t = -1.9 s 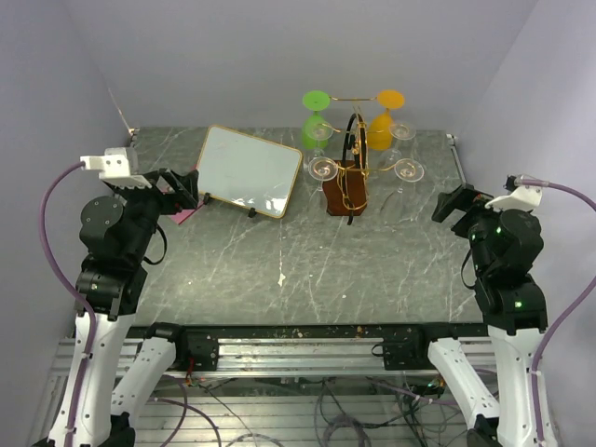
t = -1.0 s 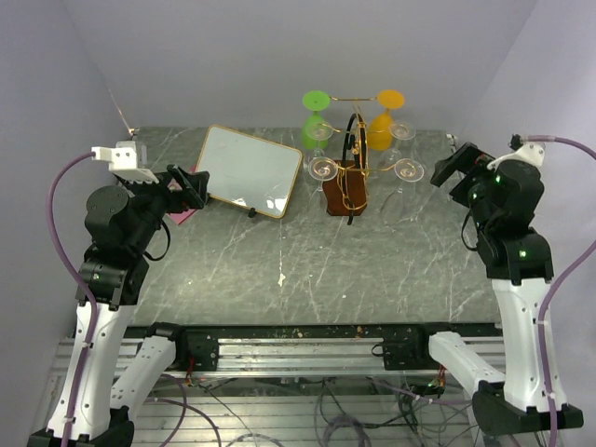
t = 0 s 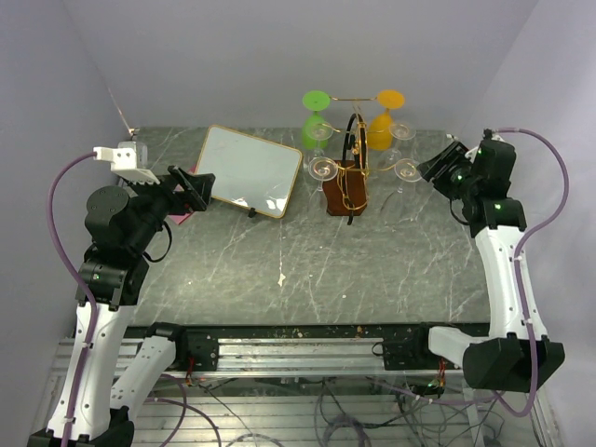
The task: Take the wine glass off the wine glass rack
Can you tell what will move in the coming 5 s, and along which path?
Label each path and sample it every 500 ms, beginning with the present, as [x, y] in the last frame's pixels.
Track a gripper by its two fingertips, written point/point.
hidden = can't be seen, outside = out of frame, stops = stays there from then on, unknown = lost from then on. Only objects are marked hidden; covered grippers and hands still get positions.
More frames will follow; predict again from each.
clear wine glass: [400, 194] [401, 194] [404, 194] [406, 195] [407, 194] [409, 191] [409, 188] [409, 186] [402, 185] [394, 188] [384, 191]
robot's left gripper: [181, 176]/[213, 175] [181, 176]/[213, 175] [181, 176]/[213, 175] [182, 176]/[214, 174] [182, 176]/[214, 175] [182, 175]/[214, 174] [182, 175]/[213, 174] [181, 176]/[213, 175] [182, 176]/[213, 175] [183, 177]/[214, 176] [205, 173]/[230, 174]
robot's right gripper: [420, 166]/[432, 176] [413, 171]/[421, 177] [414, 170]/[417, 173] [416, 169]/[418, 171] [417, 168]/[418, 170] [418, 164]/[419, 166] [422, 163]/[423, 165] [421, 159]/[421, 160] [411, 154]/[411, 156] [403, 157]/[403, 159] [394, 169]/[395, 170]

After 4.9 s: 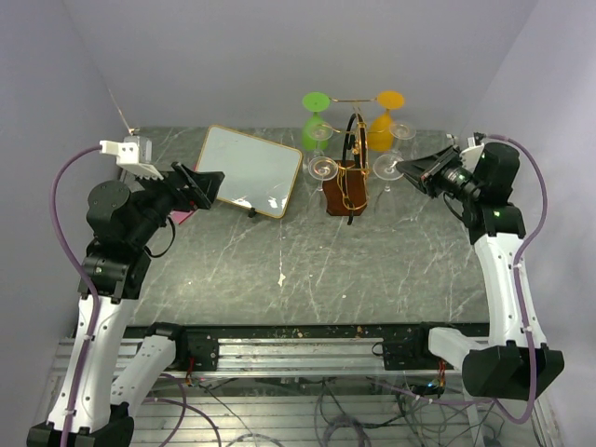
clear wine glass: [386, 192] [378, 187] [370, 182] [360, 177] [347, 174] [334, 175] [328, 176] [324, 182] [305, 216] [262, 244] [222, 252]
robot's left gripper: [193, 173]/[222, 173] [241, 182]/[259, 182] [294, 200]/[307, 201] [315, 197]/[317, 195] [319, 193]/[316, 191] [313, 188]/[309, 187] [305, 187]/[304, 187] [304, 190]/[303, 190] [287, 221]/[287, 221] [249, 255]/[252, 255] [217, 249]/[221, 248]
robot's right gripper: [398, 164]/[398, 166] [391, 173]/[391, 174] [391, 162]/[391, 164] [395, 142]/[393, 144] [393, 140]/[392, 141] [394, 143]/[392, 145] [391, 146]/[389, 148] [394, 144]/[385, 165] [415, 150]/[427, 169] [433, 155]/[455, 175] [435, 161]/[460, 181]

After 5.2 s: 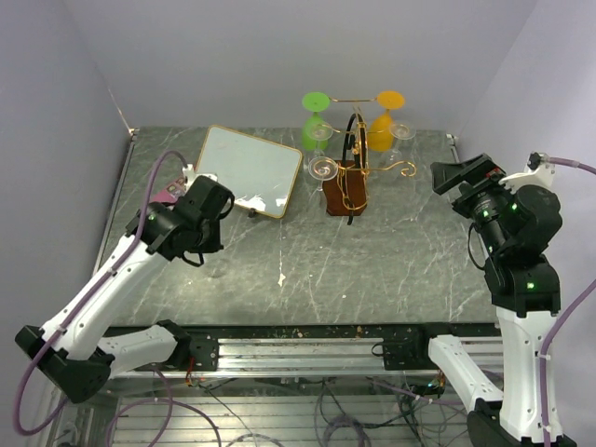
clear wine glass: [210, 251] [196, 249] [185, 249] [176, 249] stops
robot's left gripper: [208, 244]/[213, 243] [183, 241]/[187, 240] [178, 244]/[182, 243] [177, 240]/[183, 238] [159, 241]/[178, 236] [147, 222]/[184, 209] [178, 179]/[210, 169] [221, 189]/[241, 182] [253, 199]/[273, 195] stops
robot's right gripper: [435, 163]/[462, 182] [435, 164]/[463, 183] [432, 166]/[462, 184] [431, 166]/[460, 184] [428, 167]/[458, 185] [429, 175]/[459, 193] [421, 188]/[451, 204] [384, 169]/[404, 183] [336, 154]/[353, 162] [333, 162]/[349, 168] [329, 167]/[341, 172]

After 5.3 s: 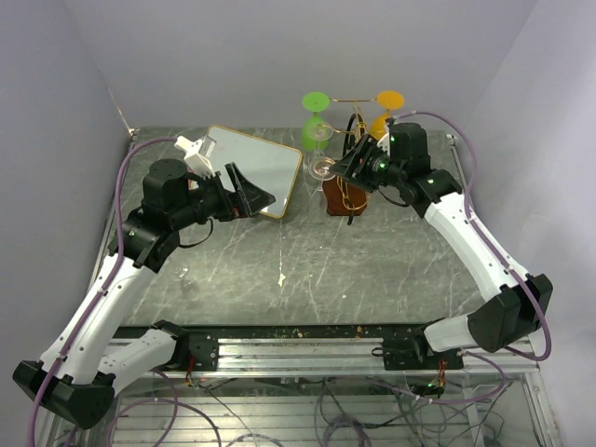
clear wine glass: [320, 189] [320, 189] [320, 189] [322, 190] [327, 189] [325, 187] [321, 185] [324, 182] [333, 183] [341, 183] [336, 198]
robot's left gripper: [252, 202]/[273, 198] [250, 204]/[273, 200] [248, 206]/[271, 202] [247, 207]/[270, 203] [246, 207]/[270, 203] [246, 207]/[269, 203] [245, 208]/[268, 204] [243, 208]/[266, 205] [244, 220]/[266, 215] [244, 220]/[267, 215] [252, 215]/[273, 210]
robot's right gripper: [330, 169]/[342, 177] [330, 165]/[340, 173] [328, 166]/[336, 173] [329, 169]/[332, 172] [330, 167]/[331, 168] [327, 164]/[328, 165] [324, 160]/[324, 161] [328, 156]/[329, 157] [339, 156]/[339, 157] [349, 156]/[349, 157] [346, 171]/[347, 172]

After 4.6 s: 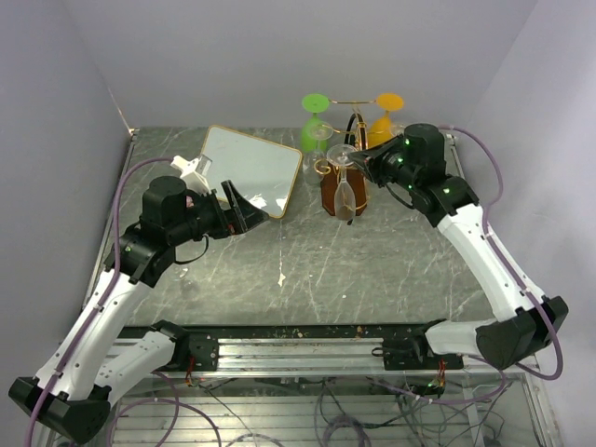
clear wine glass: [344, 183] [333, 204] [326, 193] [320, 182] [315, 171] [311, 177] [299, 182] [291, 183] [286, 191] [274, 206] [238, 236]
robot's left gripper: [245, 221]/[267, 215] [256, 215]/[275, 209] [266, 207]/[278, 200] [272, 198]/[276, 195] [269, 201]/[269, 198] [269, 197]/[266, 196] [267, 198]/[264, 198] [261, 199]/[259, 199] [259, 206]/[258, 206] [254, 216]/[254, 215] [232, 238]/[234, 237]
robot's right gripper: [351, 156]/[351, 157] [340, 179]/[340, 180] [334, 186]/[334, 187] [343, 166]/[342, 167] [358, 150]/[357, 151] [358, 153]/[356, 154] [355, 156]/[353, 157] [349, 155]/[347, 156] [344, 156]/[331, 174] [364, 143]/[367, 164] [382, 153]/[396, 174]

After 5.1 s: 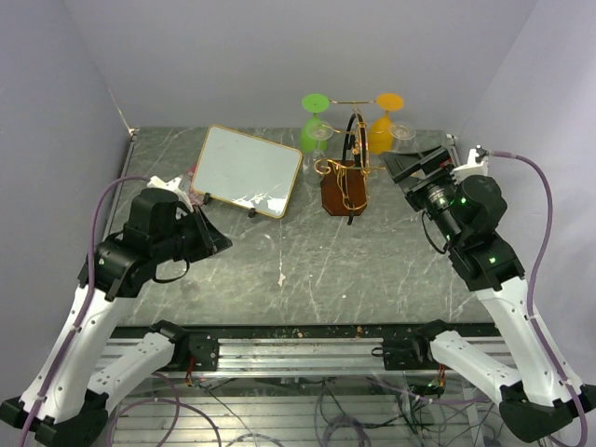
clear wine glass: [233, 240] [212, 253] [206, 255] stops
robot's left gripper: [228, 243]/[230, 242] [208, 252]/[212, 252] [207, 251]/[211, 250] [206, 253]/[210, 253] [198, 246]/[214, 244] [193, 213]/[217, 208] [223, 189]/[253, 188] [222, 173]/[253, 180] [229, 171]/[258, 180] stops
robot's right gripper: [384, 153]/[398, 174] [393, 155]/[408, 176] [403, 157]/[420, 179] [407, 160]/[426, 181] [410, 161]/[429, 183] [409, 169]/[431, 191] [401, 176]/[427, 197] [393, 150]/[428, 165] [414, 129]/[450, 144] [426, 121]/[446, 139] [407, 130]/[419, 145]

